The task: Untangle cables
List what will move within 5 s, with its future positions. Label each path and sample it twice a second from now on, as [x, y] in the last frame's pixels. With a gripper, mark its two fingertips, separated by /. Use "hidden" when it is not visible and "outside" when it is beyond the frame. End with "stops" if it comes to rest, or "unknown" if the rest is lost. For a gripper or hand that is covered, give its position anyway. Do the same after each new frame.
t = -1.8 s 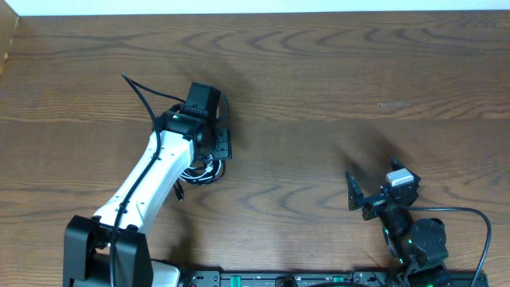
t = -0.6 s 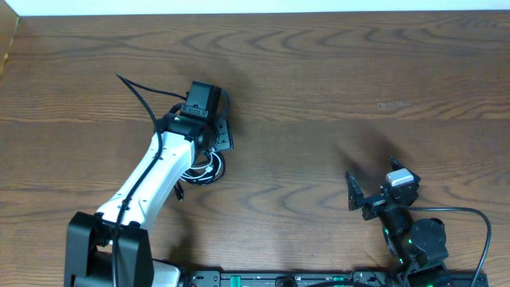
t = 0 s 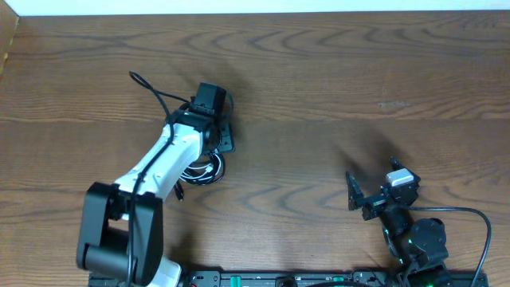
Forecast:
robot's left gripper: [205, 147]/[227, 143] [211, 150]/[225, 148] [213, 146]/[230, 144] [202, 135]/[221, 130] [197, 135]/[219, 130] [196, 140]/[218, 134] [196, 140]/[218, 134] [198, 147]/[219, 141] [200, 146]/[221, 140] stops

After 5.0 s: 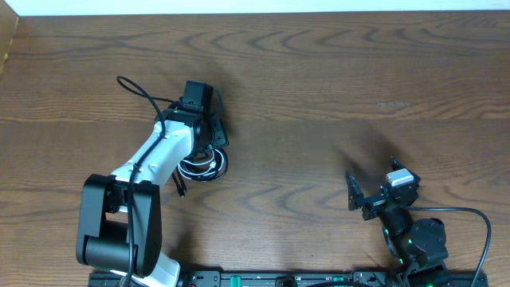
black cable: [202, 162] [202, 162] [202, 162] [202, 162] [202, 162] [202, 162] [202, 162] [203, 160] [228, 132] [250, 117] [243, 132]
white cable: [202, 163] [202, 163] [202, 163] [202, 163] [202, 163] [202, 163] [202, 163] [203, 161] [225, 135] [243, 121] [235, 138]
robot's left gripper: [201, 145]/[222, 139] [201, 145]/[222, 139] [201, 145]/[222, 139] [201, 144]/[222, 138] [198, 144]/[222, 137] [201, 140]/[217, 135] [201, 148]/[218, 142] [209, 152]/[216, 149] [236, 125]/[237, 125] [240, 123]/[241, 123] [233, 140]/[235, 140]

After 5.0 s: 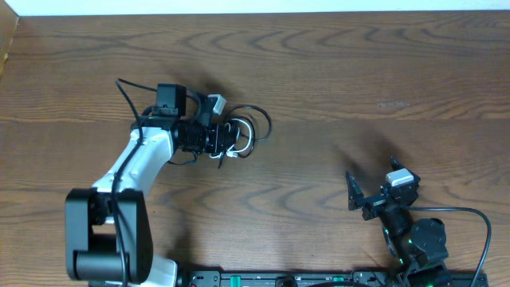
black cable: [242, 133] [235, 135] [229, 137] [220, 132] [217, 132] [215, 133] [214, 133] [214, 133] [214, 133] [212, 134] [209, 135]
white cable: [233, 140] [228, 140] [224, 141] [212, 138] [209, 138] [208, 138] [206, 138] [206, 138] [206, 138] [205, 138] [202, 139]
robot's left gripper: [233, 141]/[234, 141] [225, 145]/[235, 146] [219, 142]/[236, 144] [198, 146]/[217, 143] [197, 149]/[214, 145] [196, 152]/[214, 148] [196, 151]/[214, 147] [196, 150]/[214, 146] [196, 150]/[214, 146] [196, 150]/[214, 146] [204, 151]/[206, 151]

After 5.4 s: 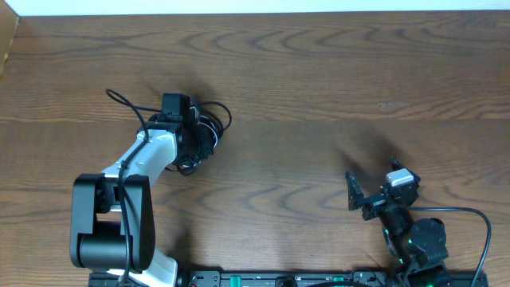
black cable: [202, 137] [202, 137] [202, 137] [202, 137] [201, 137] [201, 137] [207, 136] [215, 133] [214, 133] [211, 135] [210, 136]
white cable: [197, 143] [197, 144] [198, 144] [198, 145] [198, 145] [198, 145] [204, 144] [214, 140] [214, 139] [211, 138] [209, 139]
robot's left gripper: [204, 152]/[206, 151] [200, 153]/[210, 150] [197, 152]/[213, 148] [203, 152]/[207, 150] [196, 142]/[209, 139] [196, 137]/[207, 134] [212, 131]/[213, 130] [227, 138]/[239, 135] [190, 140]/[210, 134] [167, 152]/[188, 145] [157, 161]/[179, 151]

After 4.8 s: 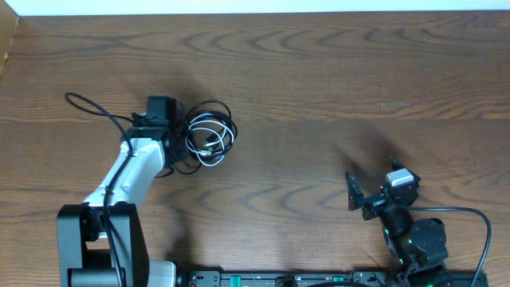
robot's left gripper: [150, 161]/[171, 152] [169, 148]/[192, 139] [167, 137]/[191, 128] [167, 137]/[191, 128] [167, 137]/[191, 128] [167, 137]/[191, 128] [167, 137]/[191, 128] [169, 137]/[193, 128] [205, 134]/[214, 132] [219, 139]/[242, 138] [197, 134]/[228, 131]

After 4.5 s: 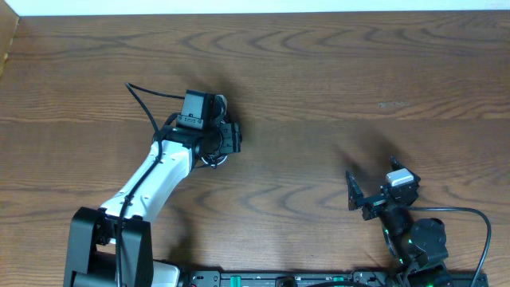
robot's left gripper: [219, 139]/[242, 138] [197, 134]/[228, 131] [178, 136]/[213, 130] stops
robot's right gripper: [348, 173]/[388, 160] [348, 173]/[388, 160] [348, 173]/[388, 160] [348, 173]/[388, 160] [348, 173]/[389, 160] [354, 169]/[397, 153] [365, 156]/[417, 138] [346, 120]/[392, 90] [313, 113]/[323, 103] [269, 106]/[281, 97] [236, 123]/[248, 113]

